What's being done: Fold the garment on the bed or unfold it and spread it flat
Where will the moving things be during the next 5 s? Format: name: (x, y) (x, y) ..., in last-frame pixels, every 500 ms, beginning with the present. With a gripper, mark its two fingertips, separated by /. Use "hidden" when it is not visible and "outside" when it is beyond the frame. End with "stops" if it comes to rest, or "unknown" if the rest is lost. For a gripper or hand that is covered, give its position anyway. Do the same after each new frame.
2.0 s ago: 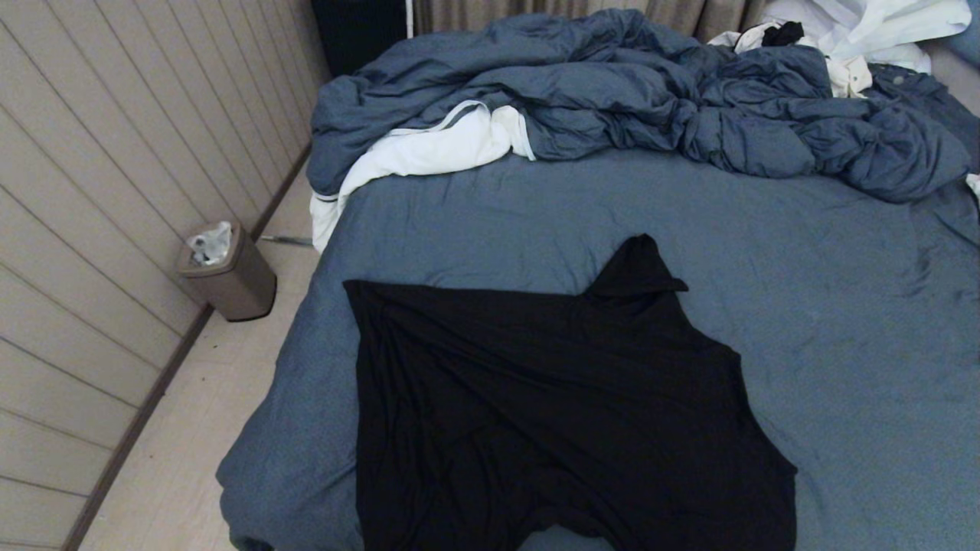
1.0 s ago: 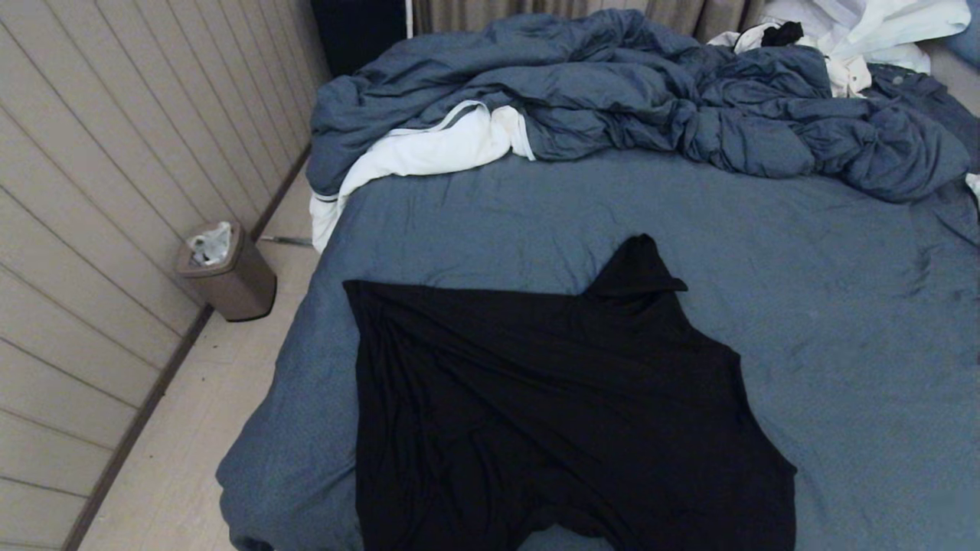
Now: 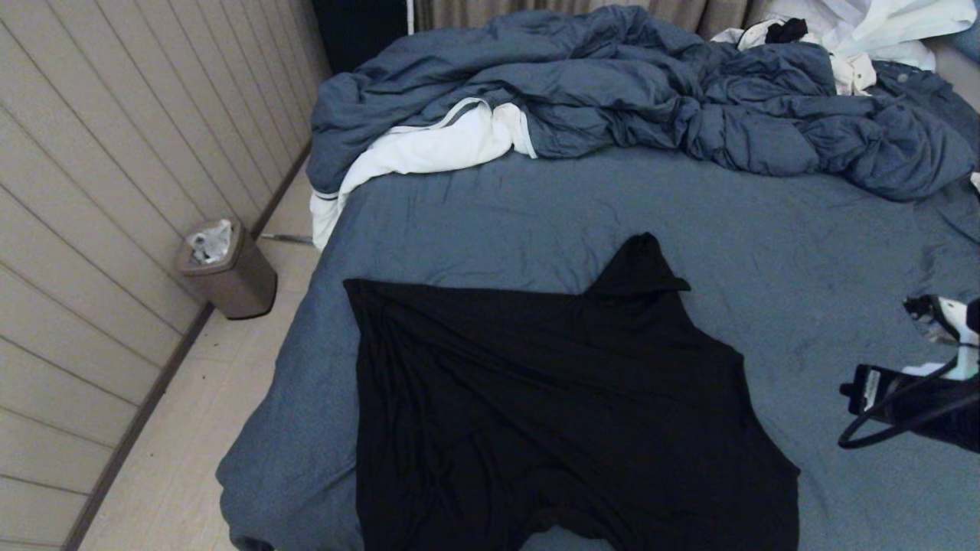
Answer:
robot's right gripper: (844, 397)/(847, 398) (827, 492)/(829, 493) (808, 536)/(826, 536) (765, 540)/(812, 535) (753, 541)/(785, 536) (758, 531)/(760, 531) (744, 492)/(745, 492) (715, 425)/(717, 425) (710, 356)/(711, 357) (693, 352)/(694, 352) (677, 350)/(689, 352)

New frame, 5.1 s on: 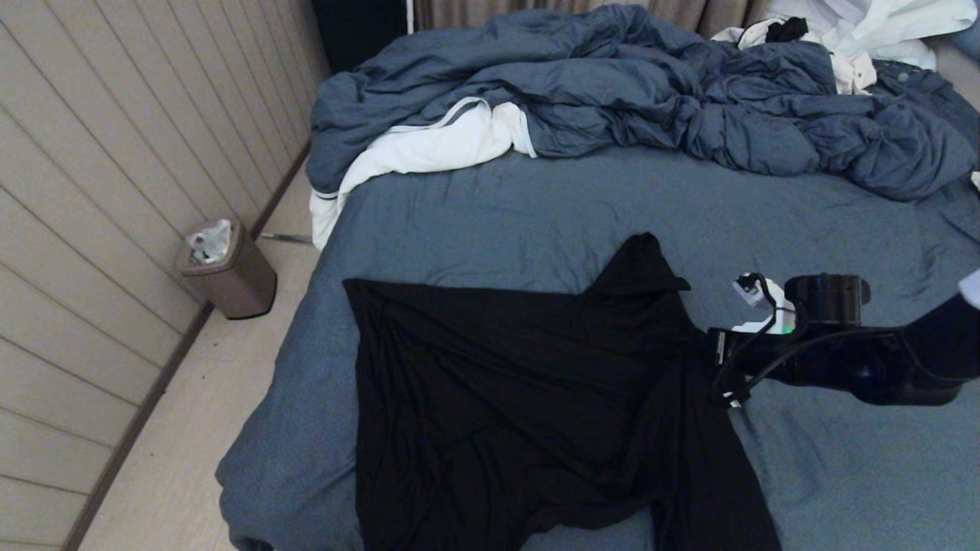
robot's left gripper: outside outside outside outside outside outside (186, 495)/(187, 495) (243, 487)/(244, 487) (289, 492)/(290, 492) (310, 494)/(321, 493) (304, 480)/(346, 477)
robot's right gripper: (676, 349)/(691, 352) (682, 349)/(717, 354) (711, 356)/(757, 360) (710, 384)/(763, 395) (733, 395)/(757, 398) (746, 401)/(748, 402) (768, 360)/(770, 360) (858, 331)/(861, 332) (827, 288)/(829, 289) (810, 276)/(811, 277) (808, 280)/(810, 281)

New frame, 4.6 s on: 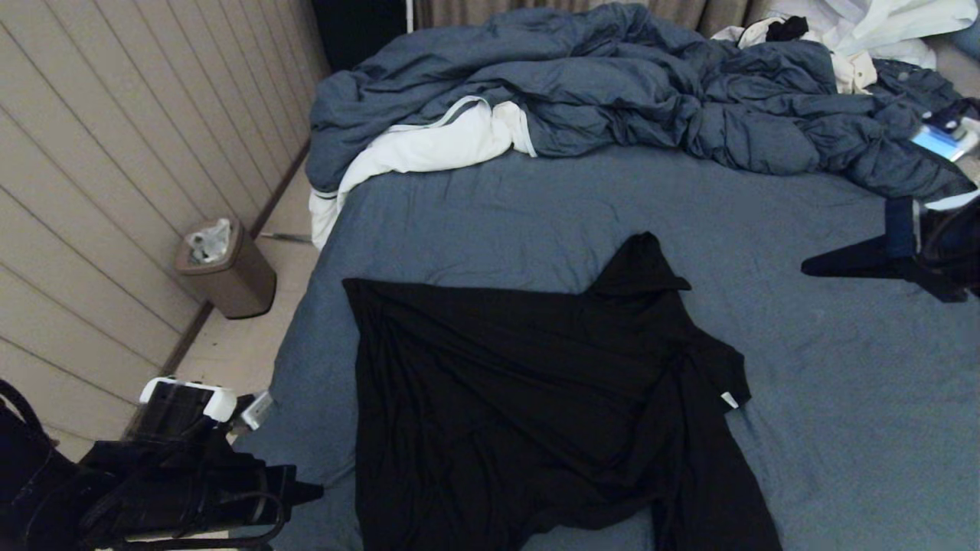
robot's left gripper: (305, 494)/(325, 492) (305, 479)/(350, 476) (313, 474)/(367, 470) (324, 465)/(381, 461) (331, 462)/(387, 459) (344, 455)/(400, 454) (355, 455)/(391, 454) (372, 442)/(373, 442) (365, 408)/(366, 408) (359, 351)/(360, 351) (362, 333)/(363, 333)
robot's right gripper: (808, 276)/(810, 276) (808, 281)/(810, 282) (802, 283)/(804, 284) (799, 285)/(801, 286) (804, 284)/(806, 285) (808, 284)/(809, 285) (806, 283)/(808, 284) (808, 286)/(810, 287) (807, 285)/(809, 286) (797, 268)/(798, 269) (768, 255)/(770, 256)

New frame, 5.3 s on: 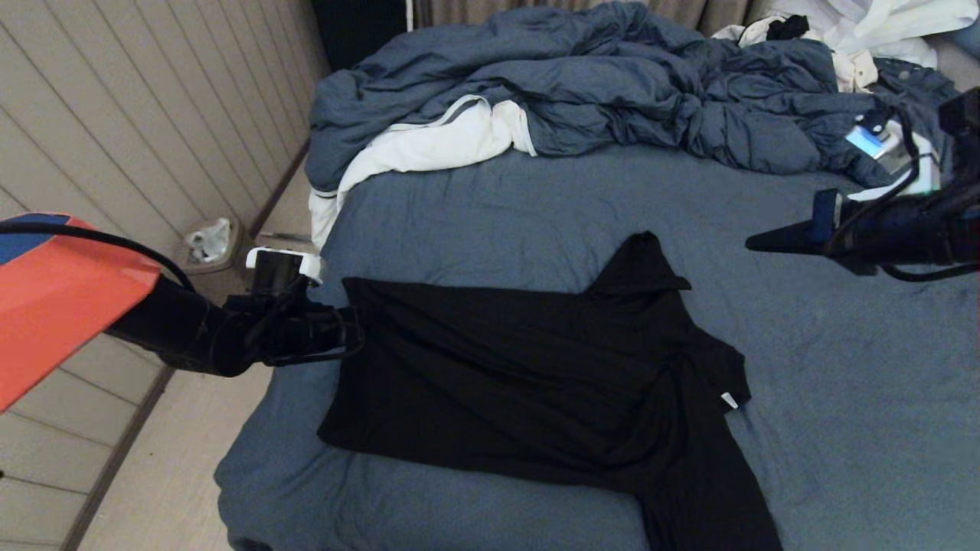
black T-shirt: (554, 390) (554, 389) (554, 389) (554, 389) (554, 389) (554, 389) (554, 390) (554, 391) (554, 392) (549, 400) (544, 409)
robot's left gripper: (363, 329)/(364, 328) (349, 329)/(369, 323) (321, 356)/(365, 343) (309, 404)/(362, 387) (321, 412)/(375, 396) (327, 408)/(380, 392) (339, 419)/(368, 411) (352, 413)/(353, 413) (355, 431)/(356, 431) (323, 485)/(324, 485) (332, 549)/(334, 549)
robot's right gripper: (751, 251)/(752, 251) (744, 261)/(745, 262) (744, 282)/(746, 283) (746, 298)/(748, 299) (751, 304)/(752, 304) (752, 307)/(754, 308) (753, 309)/(754, 310) (753, 313)/(754, 313) (756, 312)/(757, 312) stops

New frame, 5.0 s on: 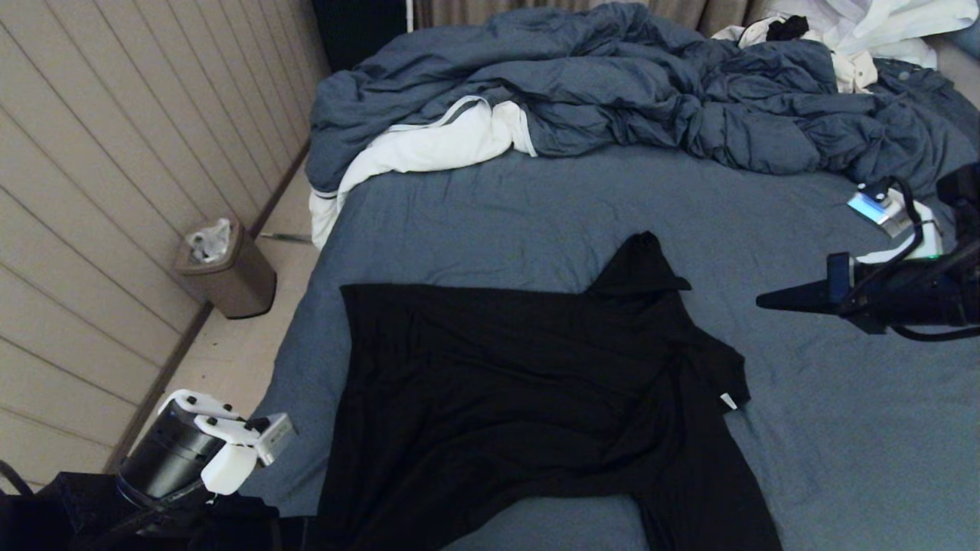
robot's left gripper: (332, 549)/(334, 549) (344, 466)/(345, 466) (352, 406)/(354, 405) (363, 413)/(364, 412) (359, 401)/(360, 401) (349, 407)/(370, 397) (325, 411)/(368, 389) (298, 417)/(353, 389) (296, 416)/(354, 385) (307, 403)/(331, 390) (317, 398)/(318, 398)
robot's right gripper: (762, 308)/(764, 309) (758, 311)/(760, 312) (753, 319)/(754, 319) (751, 321)/(753, 322) (749, 324)/(750, 325) (748, 325)/(749, 326) (747, 325)/(749, 326) (737, 346)/(738, 347) (768, 417)/(770, 418) (790, 460)/(791, 460) (778, 486)/(780, 486)

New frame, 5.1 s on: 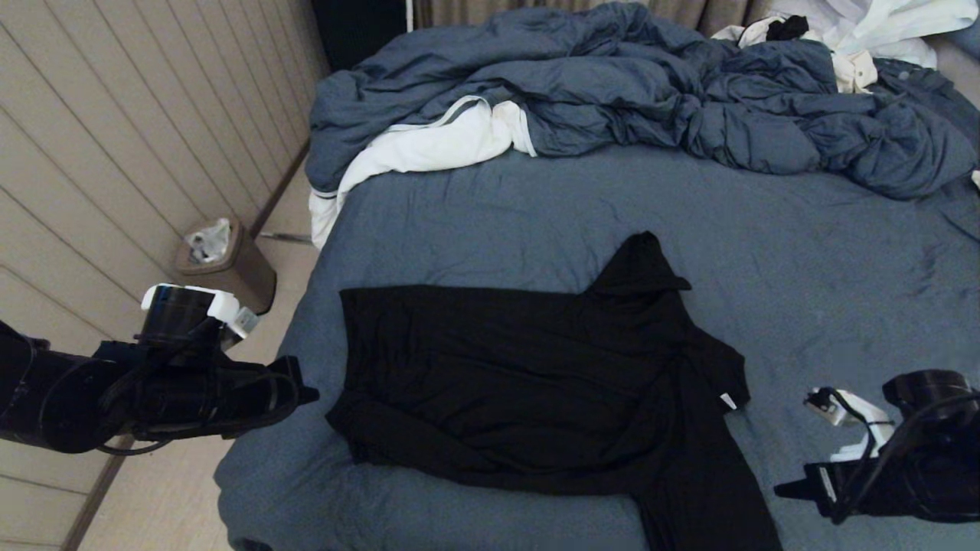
robot's right gripper: (780, 501)/(782, 501) (773, 533)/(782, 531) outside outside outside outside outside (712, 522)/(713, 521) (695, 471)/(696, 470) (696, 402)/(697, 401) (685, 340)/(686, 340)

